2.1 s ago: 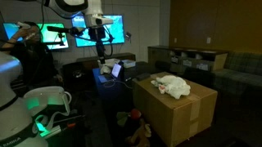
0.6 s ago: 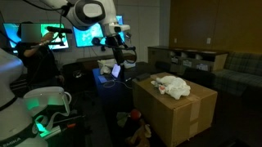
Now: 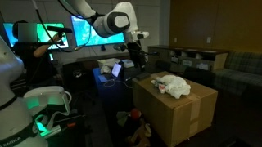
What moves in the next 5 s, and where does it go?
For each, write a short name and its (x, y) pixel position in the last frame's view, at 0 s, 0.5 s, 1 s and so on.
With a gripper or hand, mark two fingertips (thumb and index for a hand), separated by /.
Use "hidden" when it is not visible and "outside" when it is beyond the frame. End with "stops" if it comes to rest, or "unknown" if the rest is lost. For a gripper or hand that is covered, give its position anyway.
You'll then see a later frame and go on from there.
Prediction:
white plush toy: (174, 87) (174, 87) (174, 87) (174, 87) (174, 88) (175, 89) (173, 87) (170, 85) (163, 89) (155, 112) (155, 136)
hand on the left: (57, 35)/(61, 36) (63, 37)/(67, 38) (65, 39)/(69, 40) (64, 42)/(68, 43) (64, 47)/(69, 48) (64, 47)/(67, 48) outside outside outside (27, 51)/(32, 53) (27, 60)/(31, 62)
gripper: (143, 71)/(137, 68) (150, 74)/(142, 71) (158, 81)/(150, 77) (167, 84)/(158, 80) (170, 90)/(161, 86) (172, 96)/(163, 91) (171, 94)/(165, 91) (165, 90)/(164, 89) (157, 91)/(157, 91) (147, 114)/(146, 113) (145, 140)/(145, 139)

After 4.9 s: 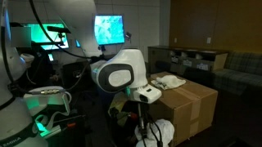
hand on the left: (27, 60)/(31, 61) (29, 65)/(34, 67) (30, 69)/(35, 70) (31, 67)/(35, 68) (32, 65)/(36, 66) (37, 66)/(42, 68) (41, 69)/(46, 71) (41, 73)/(46, 75) (42, 77)/(47, 79) (42, 80)/(47, 82) (41, 81)/(46, 82)
gripper: (145, 137)/(145, 135) outside outside outside outside outside outside/(168, 144) outside outside outside outside

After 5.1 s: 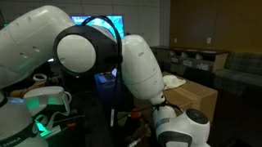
blue cloth: hidden hidden hidden hidden hidden (178, 100) (170, 82) (168, 82) (171, 86) (173, 88) (174, 88)
hand on the left: (40, 81)/(45, 82) (38, 77)/(43, 79) outside outside outside (50, 37)/(55, 38) (60, 39)/(64, 41) (64, 44)/(68, 45) (65, 46)/(69, 47) (64, 46)/(68, 47) (62, 42)/(66, 44)
gripper: outside outside outside outside outside (178, 109)/(177, 108) (171, 89)/(170, 89) (169, 88)/(168, 88) (174, 95)/(172, 94) (176, 96)/(175, 96) (178, 94)/(173, 93)

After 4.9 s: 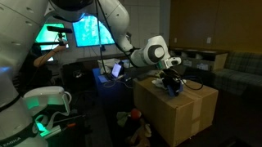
hand on the left: (63, 43)/(67, 45) (59, 39)/(64, 40) (49, 37)/(54, 39) (44, 46)/(48, 48) (45, 54)/(49, 55) (47, 61)/(51, 63) (47, 66)/(51, 67) (47, 70)/(52, 71) (46, 70)/(51, 72) (45, 66)/(49, 68) (42, 57)/(47, 59)
gripper: (177, 95)/(174, 94) (178, 90)/(169, 88) (173, 84)/(163, 81) (153, 87)/(145, 83) (140, 101)/(132, 96) (137, 114)/(129, 107) (137, 126)/(128, 119) (140, 135)/(131, 126) (143, 138)/(133, 130) (141, 139)/(138, 135) (139, 135)/(139, 135)

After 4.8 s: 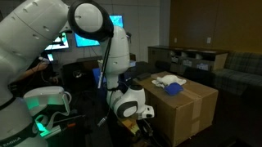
brown plush toy: (141, 138) (136, 133) (135, 116) (141, 94) (155, 77) (167, 73) (175, 77) (181, 80) (184, 82) stops
hand on the left: (44, 62)/(49, 64) (38, 49)/(43, 51) (43, 38)/(47, 40) (51, 33)/(56, 35) (63, 34)/(67, 36) (71, 37)/(75, 39) (75, 41)/(79, 43) (76, 44)/(80, 46) (75, 42)/(79, 44) (70, 37)/(74, 39) (70, 40)/(74, 42)
gripper: (140, 136)/(139, 136) (135, 129)/(135, 129) (129, 113)/(129, 113) (140, 90)/(140, 90) (156, 71)/(156, 71) (165, 70)/(165, 70) (175, 76)/(175, 76) (182, 81)/(182, 81) (185, 83)/(183, 83) (188, 79)/(179, 79) (184, 71)/(173, 72)

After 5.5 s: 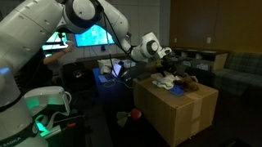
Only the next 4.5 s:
white towel: (167, 82) (166, 83) (166, 83) (162, 84) (157, 85) (152, 86) (136, 99) (129, 114) (130, 129) (132, 138)
hand on the left: (70, 45)/(74, 47) (70, 47)/(74, 49) (68, 47)/(72, 48) (60, 44)/(64, 46) (51, 42)/(56, 43) (43, 40)/(48, 41) (41, 49)/(46, 51) (44, 57)/(49, 59) (47, 59)/(52, 61) (51, 58)/(55, 60)
gripper: (175, 76)/(165, 76) (176, 82)/(166, 82) (172, 83)/(166, 83) (170, 83)/(167, 83) (164, 83)/(162, 82) (152, 84)/(150, 83) (137, 95)/(135, 94) (128, 111)/(126, 109) (132, 122)/(130, 120) (137, 120)/(131, 114)

